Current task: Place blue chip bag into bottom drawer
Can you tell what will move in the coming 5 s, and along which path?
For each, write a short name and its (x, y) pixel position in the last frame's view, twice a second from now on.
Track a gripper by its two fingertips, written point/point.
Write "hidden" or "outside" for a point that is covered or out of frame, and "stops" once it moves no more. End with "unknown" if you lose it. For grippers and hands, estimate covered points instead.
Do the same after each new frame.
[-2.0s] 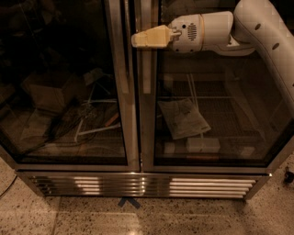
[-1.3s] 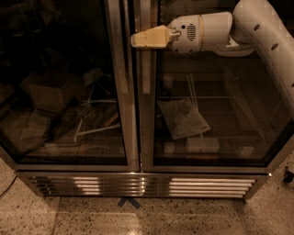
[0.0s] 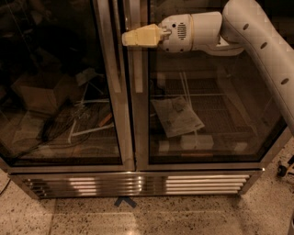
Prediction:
robot gripper: (124, 39)/(128, 44) (123, 39)/(127, 43) (120, 38)/(124, 43) (118, 38)/(122, 43) (116, 38)/(121, 43) (115, 37)/(119, 42) (109, 37)/(114, 42) (109, 36)/(113, 41) stops

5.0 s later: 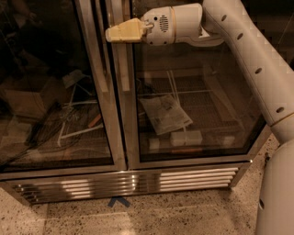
robot gripper: (107, 35)/(112, 40) (105, 35)/(110, 40) (100, 34)/(105, 39) (100, 34)/(105, 39) (100, 34)/(105, 39) (95, 32)/(105, 39) (94, 31)/(106, 39) (96, 32)/(107, 39) (104, 33)/(112, 38) (102, 30)/(109, 37) (100, 28)/(107, 36)

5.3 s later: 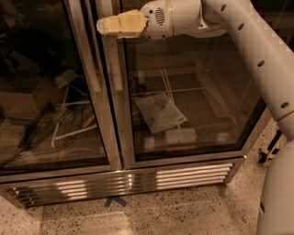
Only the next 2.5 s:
yellow rubber fingertip piece: hidden hidden hidden (178, 161) (228, 213) (231, 212)
robot gripper: (98, 26)/(105, 35) (97, 23)/(103, 34) (98, 20)/(103, 28) (97, 15)/(102, 20) (93, 9)/(98, 15) outside

